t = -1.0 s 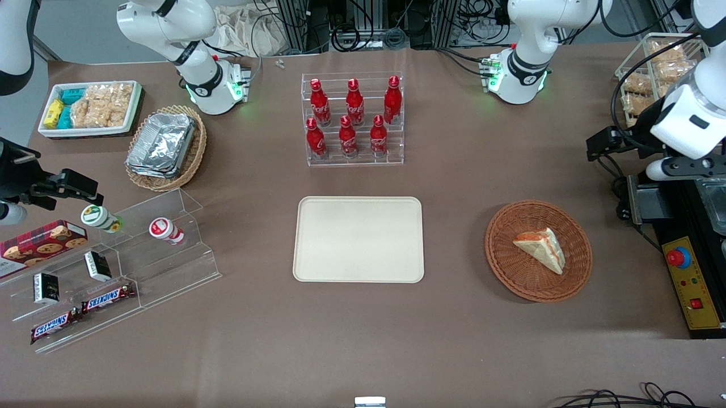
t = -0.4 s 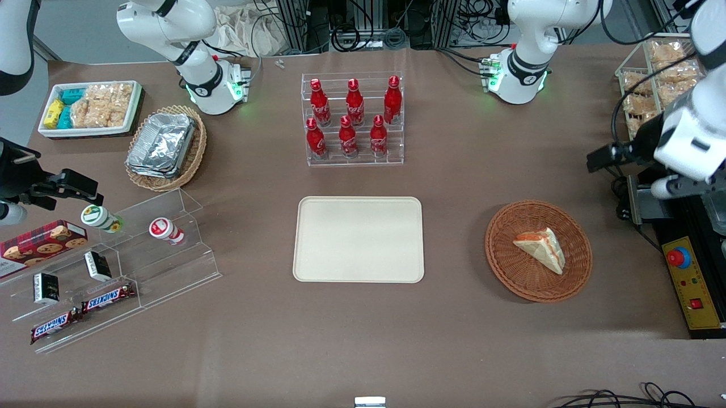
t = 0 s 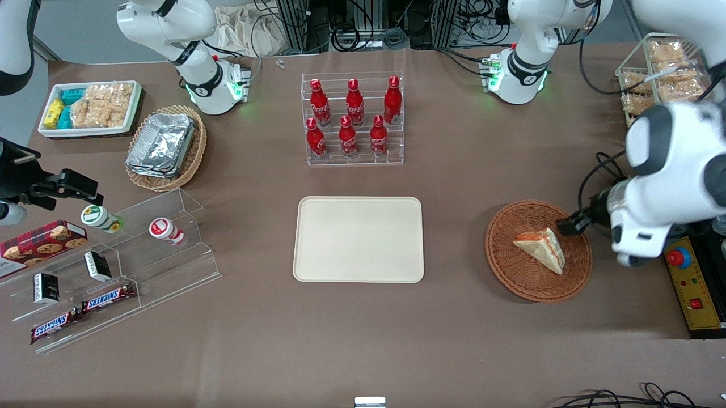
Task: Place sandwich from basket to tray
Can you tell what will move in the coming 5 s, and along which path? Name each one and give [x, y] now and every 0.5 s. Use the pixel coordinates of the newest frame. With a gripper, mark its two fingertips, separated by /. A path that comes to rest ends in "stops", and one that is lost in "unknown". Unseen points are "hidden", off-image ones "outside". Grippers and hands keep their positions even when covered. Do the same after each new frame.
wrapped triangular sandwich: [542, 248] [542, 248] [547, 248] [538, 242] [496, 219] [430, 227] [410, 236] stops
gripper: [562, 231]/[591, 209] [540, 260]/[555, 233] [537, 254]/[545, 239] [553, 239]/[558, 231] [491, 210]/[498, 208] [425, 210]/[432, 210] [410, 222]/[415, 222] [399, 231]/[421, 233] [438, 232]/[475, 227] [509, 191]/[552, 186] [587, 148]/[634, 143]

